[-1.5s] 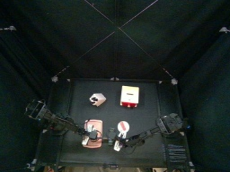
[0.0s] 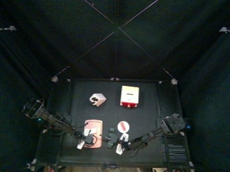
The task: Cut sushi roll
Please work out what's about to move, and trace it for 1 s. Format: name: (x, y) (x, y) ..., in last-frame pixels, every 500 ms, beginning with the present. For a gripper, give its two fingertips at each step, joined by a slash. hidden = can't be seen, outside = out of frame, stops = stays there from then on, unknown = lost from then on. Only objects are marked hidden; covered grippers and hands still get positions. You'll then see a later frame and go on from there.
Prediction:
left gripper: (93, 136)/(91, 140) (95, 137)/(94, 141) (97, 135)/(96, 140)

